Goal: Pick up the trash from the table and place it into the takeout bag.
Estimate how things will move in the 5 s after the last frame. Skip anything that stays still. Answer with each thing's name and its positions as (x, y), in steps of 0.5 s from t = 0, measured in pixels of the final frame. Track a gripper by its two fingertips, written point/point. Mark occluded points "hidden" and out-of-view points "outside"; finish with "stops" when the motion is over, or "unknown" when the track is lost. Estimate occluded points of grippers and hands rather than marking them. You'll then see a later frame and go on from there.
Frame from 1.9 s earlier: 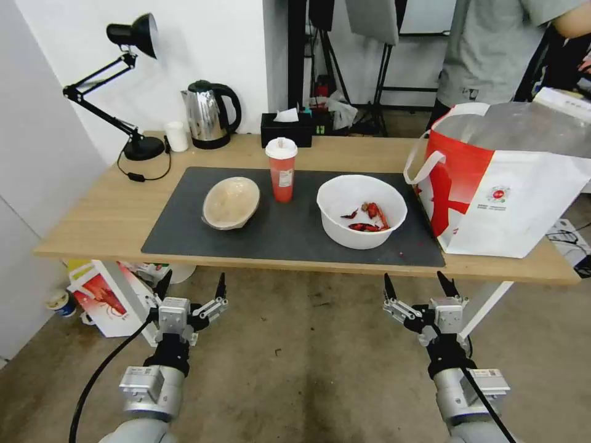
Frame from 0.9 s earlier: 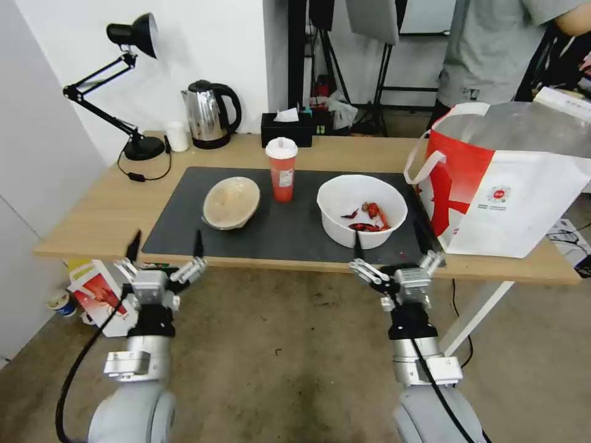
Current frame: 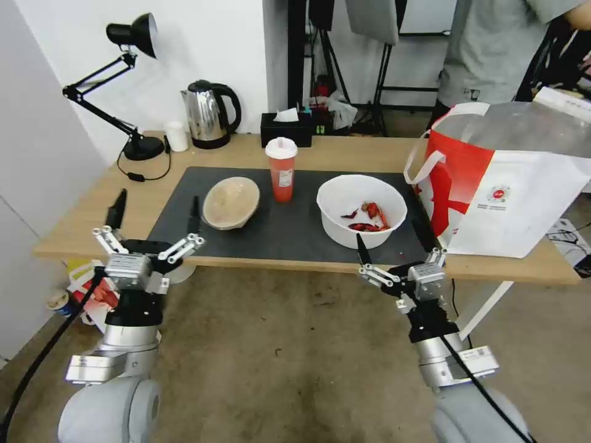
robot's left gripper: (127, 192)/(195, 199) (140, 199)/(204, 208) (142, 202)/(205, 210) (145, 204)/(209, 212) (149, 207)/(214, 217) (156, 207)/(220, 217) (144, 208)/(209, 216) (138, 207)/(204, 215) (138, 208)/(203, 216) (139, 206)/(204, 214) (136, 203)/(201, 211)
robot's right gripper: (412, 222)/(358, 235) (425, 215)/(376, 237) (396, 205)/(356, 243) (398, 188)/(369, 230) (395, 196)/(375, 240) (366, 185)/(353, 228) (352, 198)/(342, 237) (351, 202)/(340, 238) (353, 208)/(341, 241) (354, 218)/(342, 250) (346, 224)/(338, 243)

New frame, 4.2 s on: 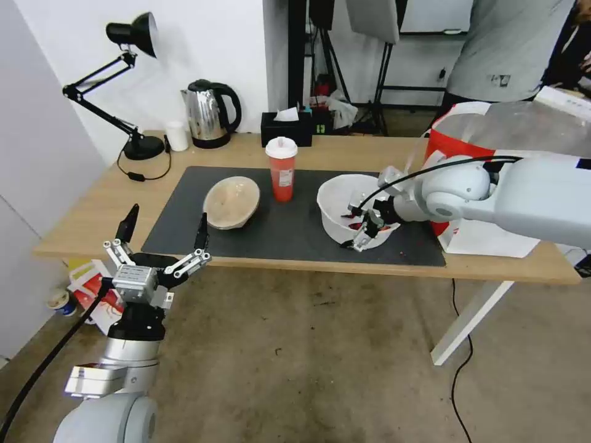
white plastic bowl with crayfish shells: (361, 211) (362, 211) (363, 210) (361, 206) (359, 201) (360, 198) (361, 195) (360, 190) (356, 178) (357, 160) (366, 140)
robot's left gripper: (139, 207)/(204, 216) (139, 205)/(204, 214) (134, 202)/(199, 210) (138, 200)/(202, 208) (140, 200)/(204, 208) (139, 198)/(203, 206) (140, 194)/(205, 204) (151, 196)/(213, 205) (154, 195)/(216, 205) stops
robot's right gripper: (353, 212)/(341, 244) (353, 224)/(342, 253) (344, 222)/(339, 234) (349, 233)/(349, 233) (352, 243)/(352, 243) (353, 234)/(353, 234) (352, 208)/(352, 208) (351, 198)/(350, 199) (349, 191)/(348, 191) (347, 173)/(347, 173) (353, 152)/(352, 152)

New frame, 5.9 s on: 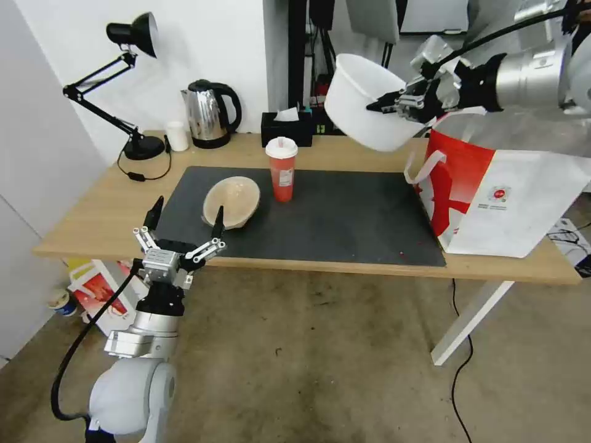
white plastic bowl with crayfish shells: (380, 103) (413, 81) (445, 71) (474, 70) (493, 76) (503, 88) (513, 101) hidden hidden hidden hidden
robot's right gripper: (370, 107)/(370, 107) (402, 78)/(402, 78) (441, 71)/(440, 71) (468, 67)/(468, 68) (496, 78)/(496, 78) (509, 98)/(509, 98) (505, 103)/(504, 105) (514, 86)/(495, 107) (527, 47)/(485, 82) (520, 37)/(464, 68) (525, 84)/(460, 108)

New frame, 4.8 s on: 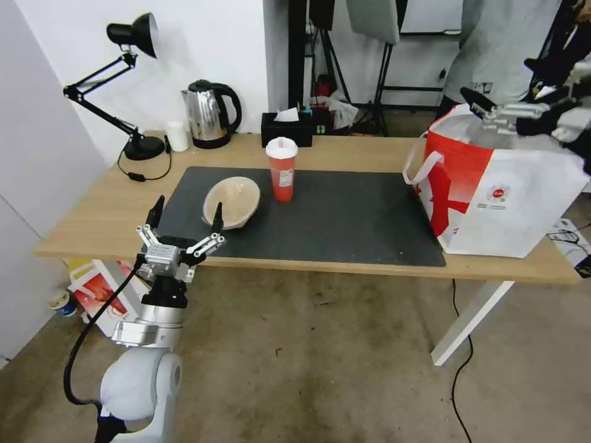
robot's left gripper: (167, 198)/(221, 205) (158, 200)/(212, 205) (156, 201)/(210, 206) (154, 202)/(207, 206) (149, 203)/(203, 207) (145, 205)/(199, 209) (139, 205)/(194, 209) (138, 207)/(194, 210) (148, 211)/(202, 215) (136, 213)/(192, 218) (134, 214)/(190, 219)
robot's right gripper: (523, 57)/(462, 86) (537, 111)/(465, 131) (558, 157)/(481, 162) (528, 202)/(453, 197) (481, 225)/(413, 223) (464, 246)/(398, 245) (460, 250)/(393, 250) (433, 255)/(369, 258) (389, 232)/(339, 244) (369, 207)/(327, 221) (342, 196)/(306, 210)

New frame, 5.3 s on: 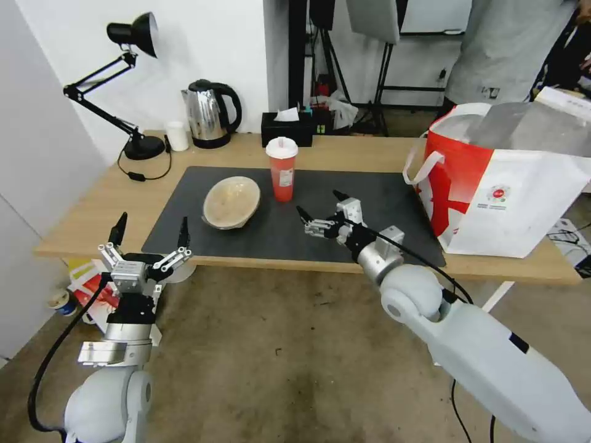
red drink cup with white lid: (282, 169) (282, 169) (282, 169) (282, 169) (282, 169) (282, 167) (282, 167) (282, 168) (284, 167) (295, 166) (329, 171)
robot's left gripper: (128, 215)/(185, 219) (131, 215)/(187, 220) (129, 216)/(186, 221) (126, 218)/(183, 222) (121, 219)/(178, 223) (119, 219)/(177, 223) (118, 219)/(176, 223) (115, 218)/(174, 222) (113, 218)/(172, 222) (112, 215)/(171, 219) (111, 212)/(170, 216)
robot's right gripper: (332, 192)/(297, 207) (319, 179)/(285, 193) (312, 173)/(280, 186) (303, 172)/(271, 184) (302, 171)/(272, 183) (305, 167)/(275, 177) (301, 165)/(271, 175) (297, 167)/(267, 177) (289, 167)/(272, 172) (290, 169)/(285, 171) (326, 172)/(324, 173)

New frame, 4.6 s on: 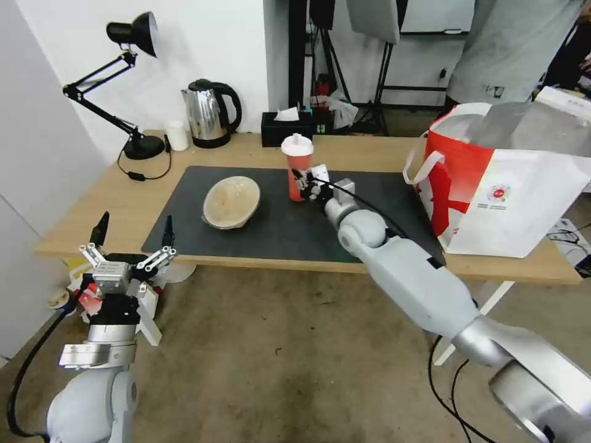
red drink cup with white lid: (298, 166) (337, 173) (362, 175) (420, 111) (478, 46) (500, 42) (514, 54) (520, 70) (517, 91) (513, 113) hidden
robot's left gripper: (111, 215)/(170, 218) (113, 211)/(172, 215) (123, 209)/(181, 214) (131, 209)/(188, 214) (137, 209)/(193, 215) stops
robot's right gripper: (294, 169)/(290, 170) (332, 174)/(330, 175) (357, 179)/(354, 180) (408, 111)/(405, 112) (473, 42)/(469, 44) (514, 42)/(510, 43) (510, 61)/(506, 62) (522, 67)/(512, 70) (532, 76)/(493, 86) (549, 75)/(493, 89) (541, 72)/(484, 89)

